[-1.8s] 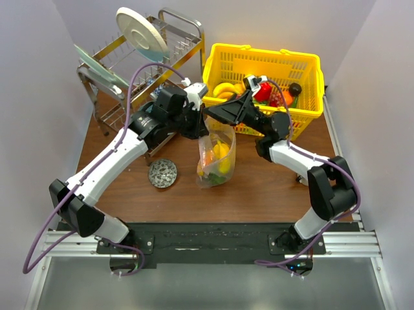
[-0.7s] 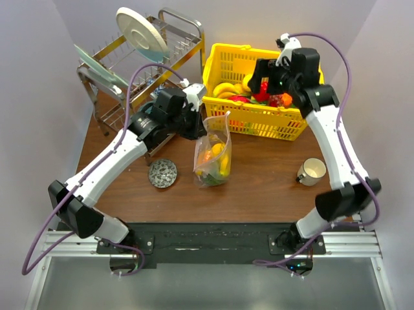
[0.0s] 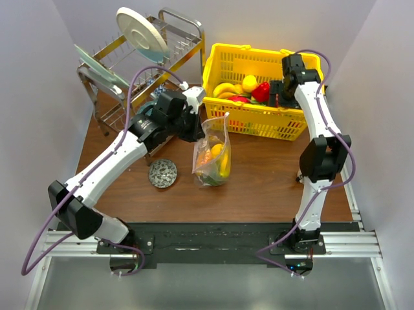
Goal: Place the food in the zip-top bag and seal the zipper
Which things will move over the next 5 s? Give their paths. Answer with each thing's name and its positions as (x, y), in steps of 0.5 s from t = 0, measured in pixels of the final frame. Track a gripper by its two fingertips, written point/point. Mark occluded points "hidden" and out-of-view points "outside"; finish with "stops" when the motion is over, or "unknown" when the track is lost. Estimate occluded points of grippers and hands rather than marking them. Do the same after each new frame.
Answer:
dark purple round fruit: hidden hidden hidden hidden hidden hidden hidden hidden hidden (264, 77) (231, 107)
robot's right gripper: (275, 110)/(296, 111) (274, 110)/(294, 111) (273, 102)/(294, 103) (275, 123)/(294, 123) (275, 130)/(293, 129) (277, 130)/(294, 129) (273, 129)/(291, 129) (274, 126)/(288, 126) (272, 108)/(286, 110) (264, 78)/(279, 81) (222, 113)/(232, 109)

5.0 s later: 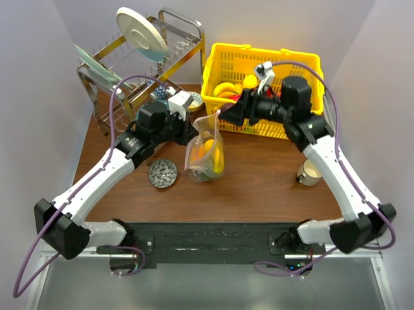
dark purple round fruit: (227, 110) (203, 138) (206, 138) (205, 161) (200, 160) stops
red and green dragon fruit: (239, 104) (239, 104) (239, 104) (239, 104) (239, 104) (239, 104) (239, 104) (239, 104) (240, 104) (240, 104) (243, 95)
red bell pepper: (261, 92) (261, 92) (261, 92) (261, 92) (261, 92) (261, 92) hidden hidden hidden (272, 103) (273, 104)
robot's right gripper: (220, 115)/(230, 112) (195, 146)/(203, 139) (201, 141)/(214, 136) (206, 140)/(225, 135) (233, 101)/(260, 97) (242, 75)/(264, 75) (237, 97)/(256, 98) (236, 107)/(254, 104) (240, 117)/(248, 114) (247, 110)/(247, 110) (254, 90)/(254, 90)

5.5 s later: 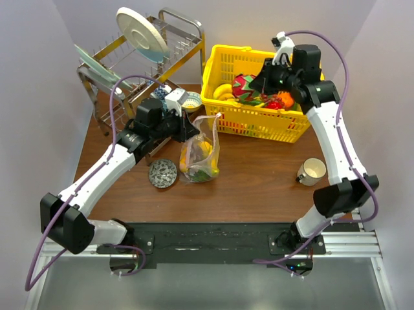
clear zip-top bag with food: (201, 152) (201, 152) (201, 150) (202, 151) (201, 154) (204, 157) (204, 156) (206, 155) (220, 152) (214, 149) (217, 147)
dark purple round fruit: (198, 160) (198, 160) (197, 160) (193, 158) (188, 159) (192, 165) (192, 165) (192, 165) hidden (194, 152) (195, 151)
red and green dragon fruit: (246, 87) (229, 101) (218, 122) (215, 137) (213, 152) (215, 160) (215, 159) (216, 158) (227, 154) (214, 151) (215, 148)
small black-and-white patterned bowl: (162, 173) (162, 173) (162, 173) (160, 174) (154, 175) (148, 174) (151, 175) (155, 175) (163, 172) stops
robot's left gripper: (198, 131)/(198, 131) (198, 131)/(198, 131) (200, 127)/(200, 127) (195, 130)/(195, 130) (207, 135)/(207, 135) (211, 136)/(211, 136) (210, 135)/(210, 135) (210, 135)/(210, 135) (208, 132)/(208, 132) (206, 144)/(206, 144) (208, 140)/(208, 140)
robot's right gripper: (250, 84)/(251, 84) (241, 99)/(241, 99) (233, 119)/(234, 119) (229, 133)/(229, 133) (210, 144)/(210, 144) (213, 144)/(225, 140) (223, 160)/(235, 157) (228, 165)/(229, 165) (242, 124)/(242, 124) (235, 139)/(246, 136) (262, 91)/(274, 90)

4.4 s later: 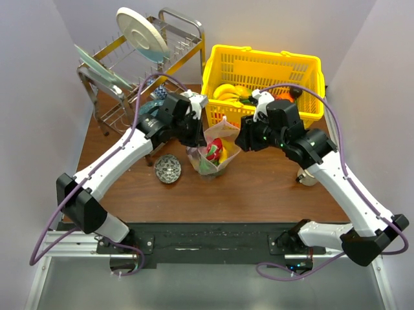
single yellow banana: hidden (257, 108) (257, 108) hidden hidden (258, 102) (252, 98) (242, 96) (222, 107) (225, 151) (225, 157)
small black-and-white patterned bowl: (168, 169) (166, 171) (161, 174) (158, 176) stops
robot's left gripper: (206, 144)/(206, 144) (208, 140)/(208, 140) (208, 140)/(208, 140) (208, 139)/(208, 139) (207, 139)/(207, 139) (206, 138)/(206, 138) (206, 138)/(206, 138) (207, 138)/(207, 138) (207, 135)/(207, 135) stops
robot's right gripper: (236, 141)/(245, 138) (259, 96)/(271, 95) (263, 88)/(275, 90) (252, 115)/(266, 117) (253, 123)/(258, 124) (256, 107)/(262, 107) (261, 77)/(267, 77) (231, 104)/(234, 102) (216, 119)/(218, 115) (218, 132)/(225, 121) (233, 142)/(245, 136)

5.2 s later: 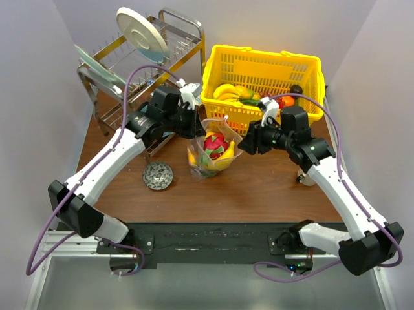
single yellow banana: (224, 156) (217, 159) (210, 163) (211, 162) stops
red bell pepper: (276, 105) (276, 105) (276, 105) (276, 105) (276, 105) (276, 105) hidden (254, 105) stops
robot's right gripper: (239, 145)/(246, 142) (247, 120)/(247, 120) (242, 135)/(244, 134) (243, 97)/(255, 94) (250, 91)/(262, 92) (265, 108)/(286, 109) (263, 126)/(283, 126) (268, 123)/(271, 123) (261, 107)/(281, 108) (249, 104)/(267, 106) (249, 110)/(260, 111)

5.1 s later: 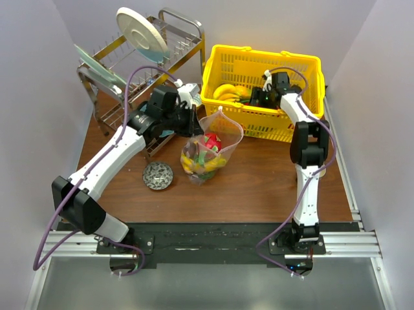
clear zip-top bag with food: (210, 148) (210, 148) (210, 148) (210, 148) (210, 149) (210, 149) (210, 149) (211, 148) (219, 148) (232, 164) (227, 165)
dark purple round fruit: (190, 150) (190, 150) (190, 150) (190, 150) (190, 150) (190, 150) (190, 150) (192, 150) (199, 150) hidden hidden
red and green dragon fruit: (212, 143) (212, 143) (211, 144) (211, 144) (210, 144) (210, 144) (210, 144) (211, 143) (221, 146) (245, 166) (243, 169)
single yellow banana: (214, 162) (214, 162) (213, 163) (213, 163) (213, 164) (212, 165) (212, 165) (213, 165) (223, 167) (242, 183) (237, 187)
red bell pepper: (256, 105) (261, 81) (254, 88) (230, 128) (223, 145) (219, 152) (219, 152) (220, 152) (221, 153) (225, 164) (219, 166)
robot's left gripper: (203, 132)/(203, 132) (203, 132)/(203, 132) (202, 132)/(202, 132) (202, 132)/(202, 132) (202, 132)/(202, 132) (202, 131)/(202, 131) (201, 131)/(201, 131) (201, 131)/(201, 131) (213, 134)/(213, 134) (221, 142)/(221, 142) (214, 134)/(224, 137)
robot's right gripper: (248, 111)/(261, 112) (257, 81)/(273, 82) (251, 91)/(266, 88) (228, 137)/(238, 129) (212, 132)/(227, 125) (230, 135)/(250, 128) (232, 144)/(248, 142) (235, 137)/(235, 137) (242, 131)/(242, 131) (233, 148)/(233, 148) (230, 151)/(230, 151)

